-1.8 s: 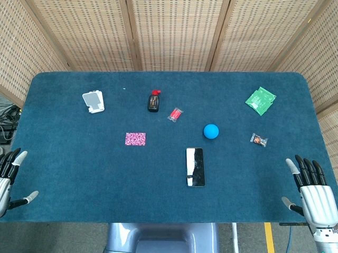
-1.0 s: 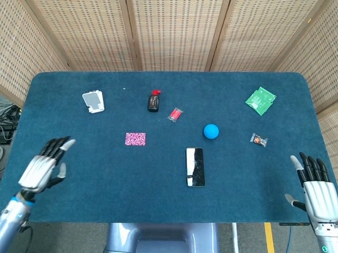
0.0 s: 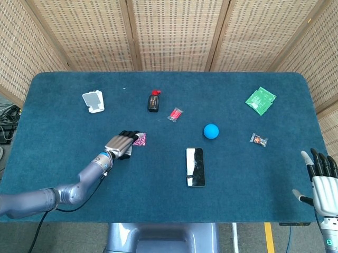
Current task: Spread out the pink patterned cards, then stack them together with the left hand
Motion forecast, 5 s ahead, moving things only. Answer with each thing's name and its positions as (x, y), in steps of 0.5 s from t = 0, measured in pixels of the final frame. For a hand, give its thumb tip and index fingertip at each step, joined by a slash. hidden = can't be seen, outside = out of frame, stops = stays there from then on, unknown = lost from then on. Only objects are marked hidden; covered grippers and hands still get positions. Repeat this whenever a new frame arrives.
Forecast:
pink patterned card: (135, 139) (136, 146) (137, 155) (137, 163) stops
pink patterned card: (135, 139) (135, 141) (135, 143) (135, 143) (135, 143) (121, 140) (109, 138) hidden (104, 137) stops
left hand: (130, 147)/(143, 134) (132, 156)/(145, 144) (132, 167)/(146, 156) (133, 168)/(147, 157) (134, 159)/(148, 146) (119, 155)/(133, 143) (111, 147)/(121, 130) (119, 146)/(125, 125) (128, 148)/(132, 128) (132, 149)/(136, 130) (136, 148)/(138, 131)

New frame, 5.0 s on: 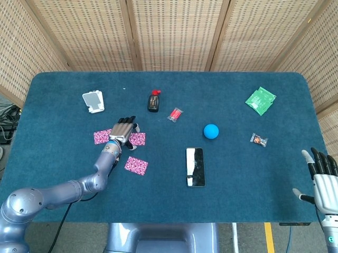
pink patterned card: (135, 139) (134, 139) (133, 140) (136, 143) (140, 154) (138, 165) stops
left hand: (136, 148)/(138, 131) (135, 147)/(137, 132) (134, 147)/(136, 133) (136, 150)/(139, 136) (138, 162)/(144, 148) (135, 172)/(143, 159) (135, 173)/(140, 160) (134, 173)/(140, 159) (134, 172)/(141, 156) (131, 167)/(138, 149) (116, 154)/(120, 135)

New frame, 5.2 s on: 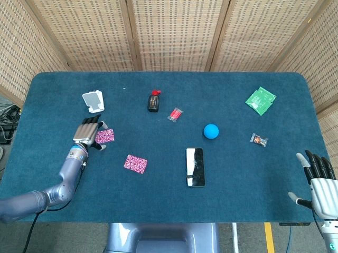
pink patterned card: (104, 137) (104, 137) (104, 137) (104, 137) (104, 137) (104, 137) (107, 138) (115, 140) (133, 154) (136, 159) (137, 164)
left hand: (105, 147)/(107, 128) (102, 145)/(102, 128) (104, 145)/(104, 129) (104, 145)/(104, 130) (104, 145)/(103, 130) (104, 145)/(103, 130) (106, 145)/(106, 131) (114, 148)/(115, 134) (130, 163)/(135, 148) (132, 167)/(137, 152) (133, 171)/(138, 157)

